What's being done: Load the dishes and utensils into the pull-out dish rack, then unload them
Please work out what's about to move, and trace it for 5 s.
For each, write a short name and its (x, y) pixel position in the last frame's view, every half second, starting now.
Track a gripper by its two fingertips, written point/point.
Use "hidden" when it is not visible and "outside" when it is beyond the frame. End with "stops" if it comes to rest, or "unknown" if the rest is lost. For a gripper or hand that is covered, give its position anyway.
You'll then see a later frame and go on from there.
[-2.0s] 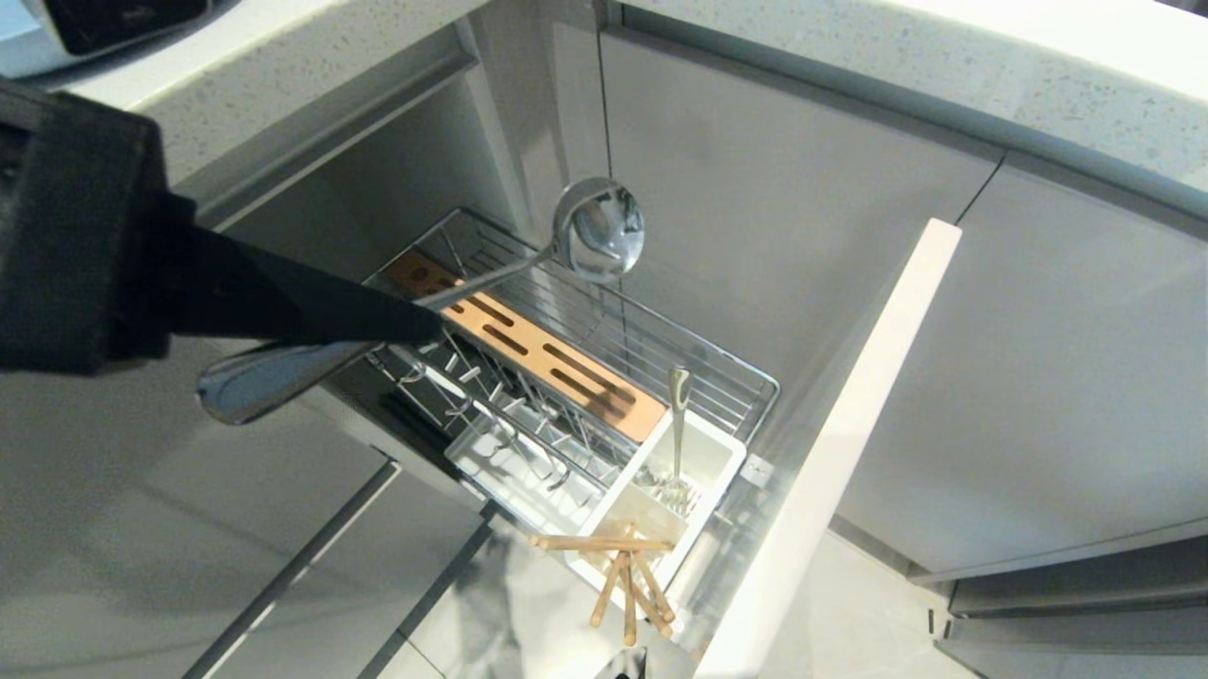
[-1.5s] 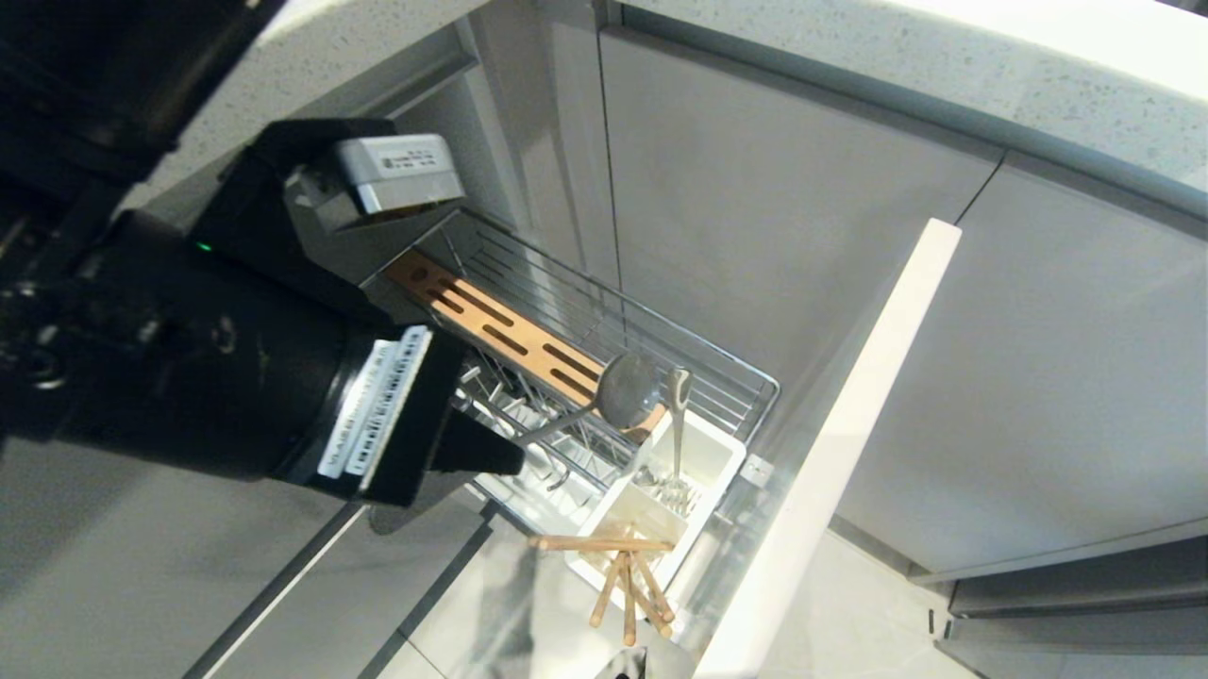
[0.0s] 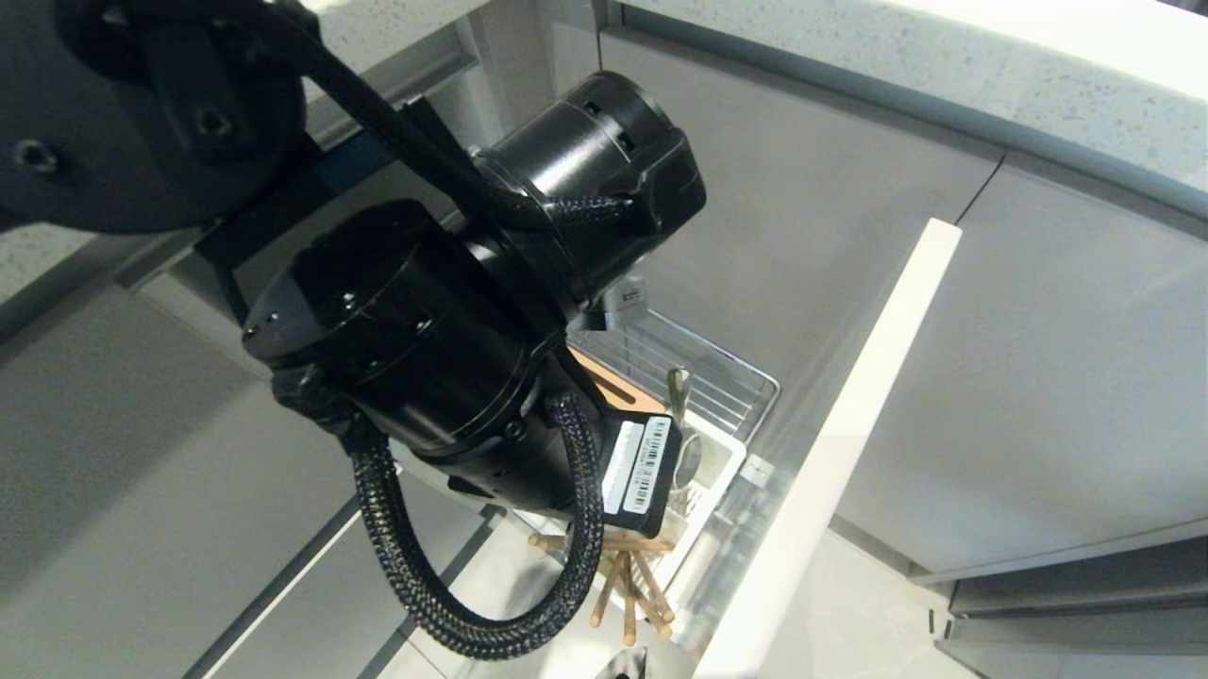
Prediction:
metal ladle spoon: (627, 498) (638, 502) (645, 504) (650, 499) (653, 496) (657, 495) (661, 495) (668, 499) stops
robot's left gripper: (630, 521)/(632, 522) (638, 536)/(640, 537) (647, 540)/(649, 541) (656, 532)/(658, 533) (662, 525)/(663, 526) (670, 526)/(672, 526) (670, 529)/(672, 530) (653, 527)/(690, 536) (625, 512)/(716, 533) (592, 471)/(711, 491) (571, 408)/(633, 415)

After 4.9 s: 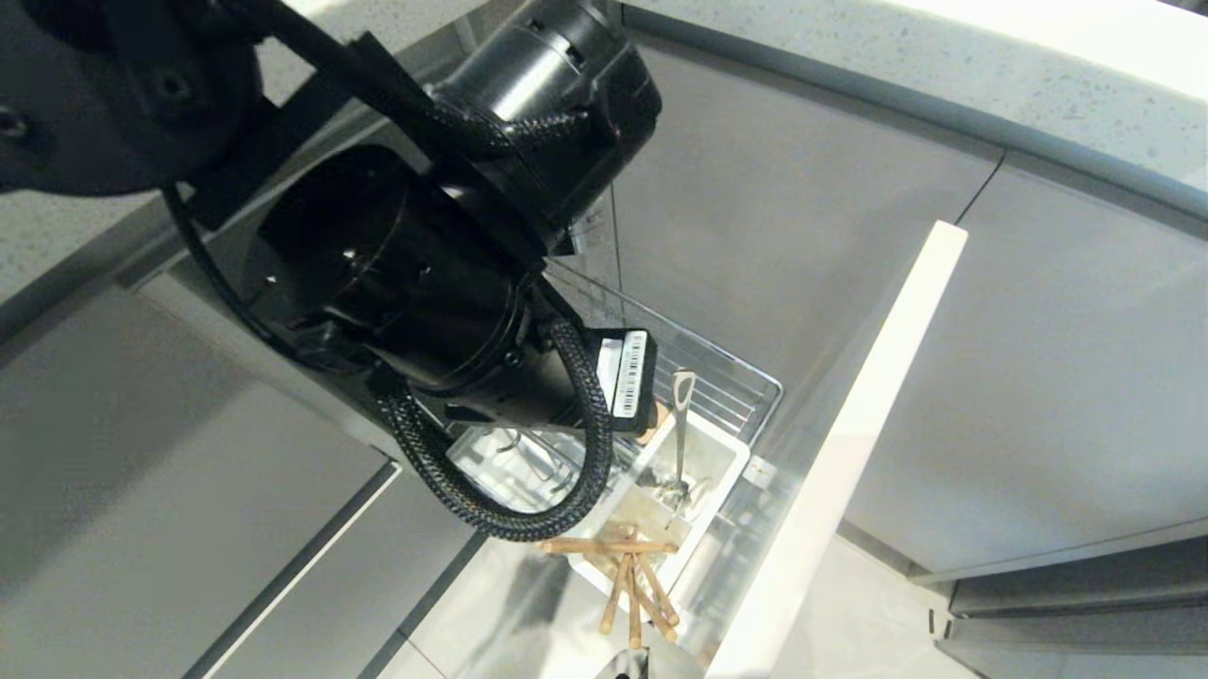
robot's left gripper: (575, 422)/(657, 432) (533, 321)/(536, 321) (377, 68)/(380, 67) outside outside outside outside outside outside outside outside

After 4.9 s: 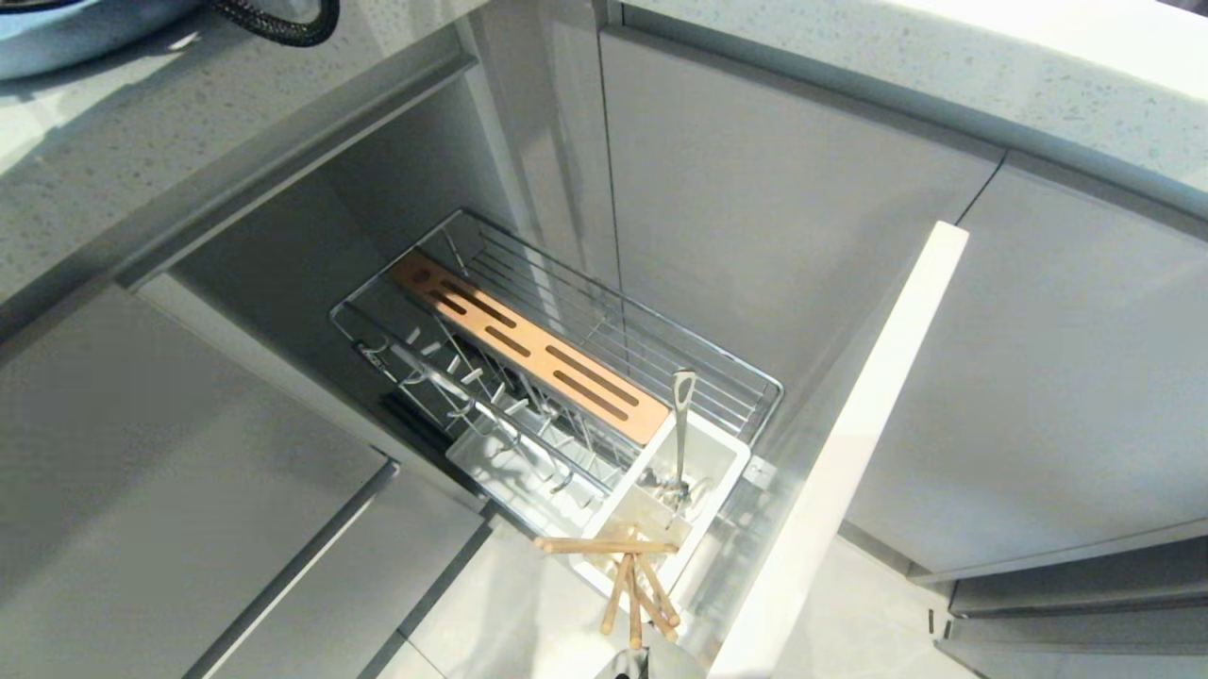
small white bowl: hidden hidden hidden hidden hidden hidden hidden hidden (538, 8) (569, 128) (577, 217)
robot's left gripper: outside outside outside outside outside outside outside outside outside outside (625, 160)/(626, 158)

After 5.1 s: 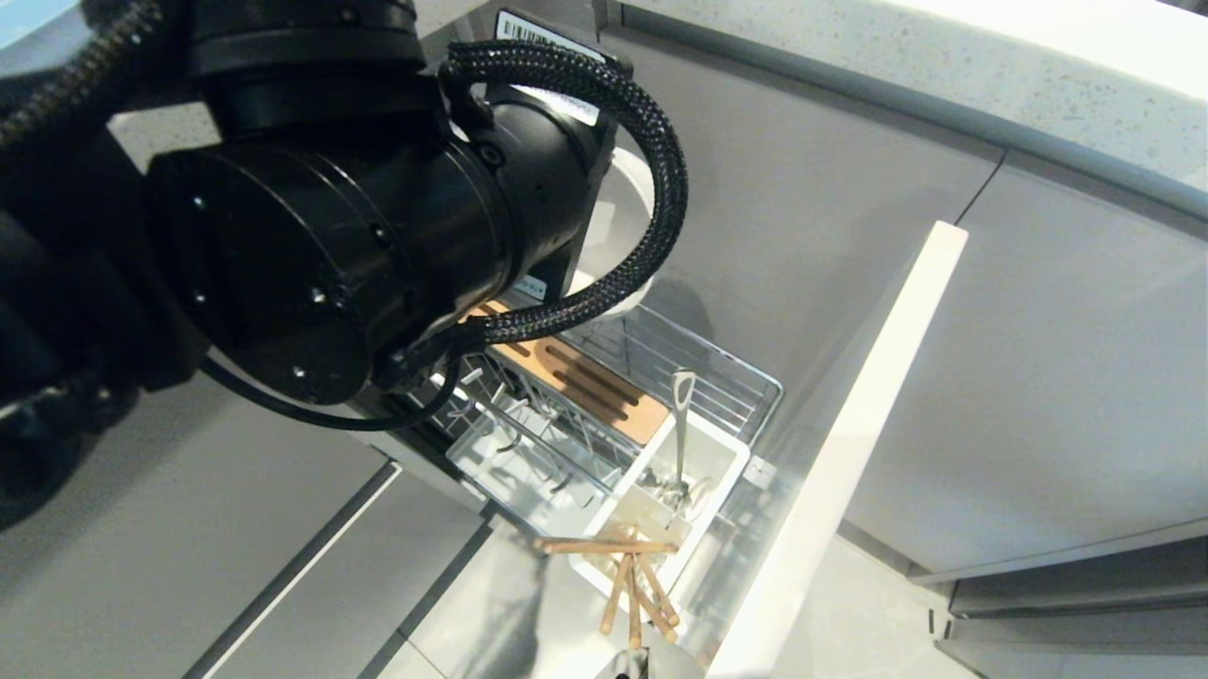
small white bowl: (574, 230) (575, 252) (627, 319) (624, 316) (613, 301) (610, 301) (617, 306) (616, 302) (618, 308) (618, 304) (616, 298)
robot's left gripper: (620, 154)/(621, 151) (619, 175)/(619, 173) (649, 265)/(650, 263) (635, 266)/(635, 264) (615, 247)/(615, 245) (610, 244)/(610, 242) (617, 256)/(617, 254) (611, 258)/(611, 256) (615, 270)/(615, 269) (615, 273)/(615, 272) (610, 261)/(610, 259)

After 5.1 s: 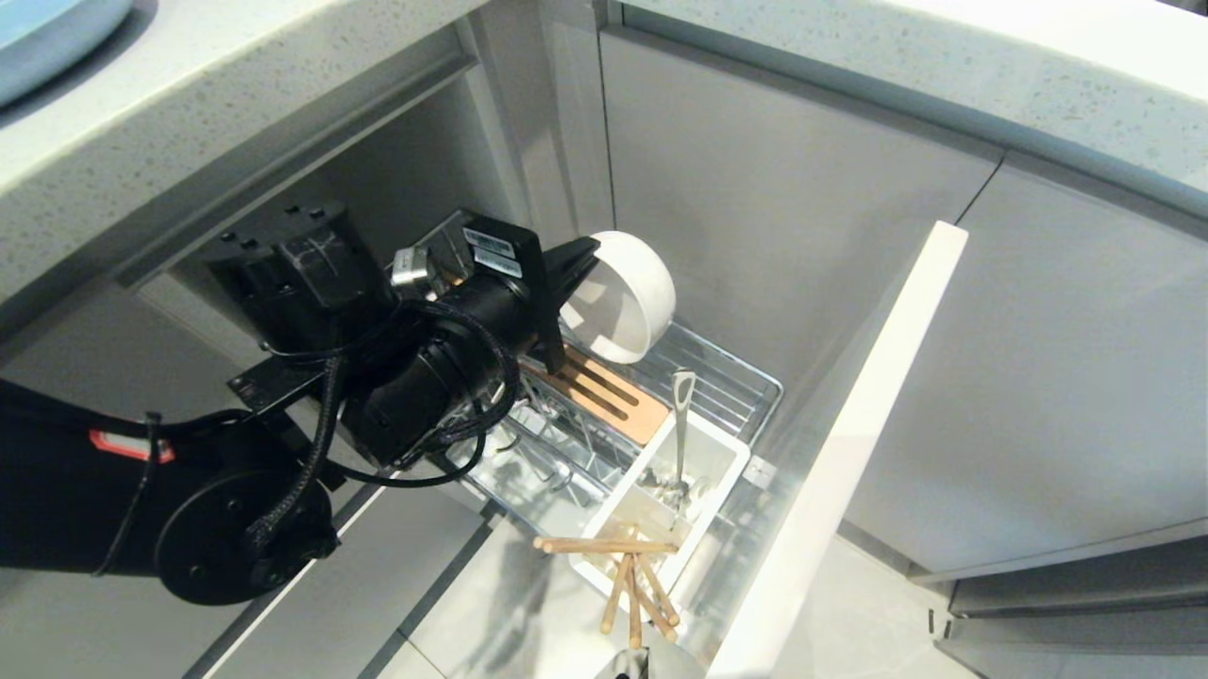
small white bowl: (615, 296) (617, 304) (617, 309) (617, 300) (616, 293) (618, 297) (623, 311) (625, 321) (628, 331) stops
robot's left gripper: (606, 257)/(606, 255) (607, 267)/(606, 266) (607, 273)/(606, 272) (602, 262)/(602, 260) (597, 252)/(597, 250) (602, 265)/(602, 263) (607, 279)/(607, 278) (610, 290)/(610, 288) (614, 301)/(614, 299) (617, 309)/(617, 307) (620, 324)/(616, 298)

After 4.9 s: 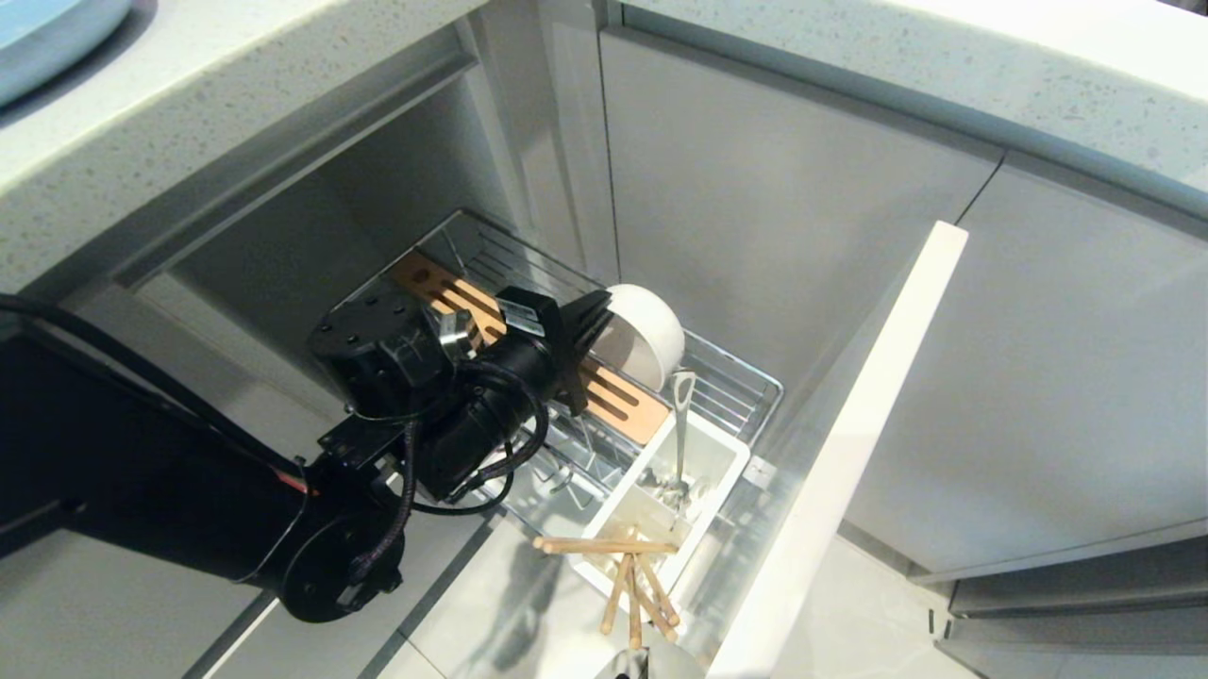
robot's left gripper: (618, 313)/(616, 305) (619, 331)/(609, 268) (613, 350)/(607, 255) (608, 363)/(622, 255) (595, 300)/(598, 229) (589, 232)/(589, 230) (445, 191)/(445, 188) outside stops

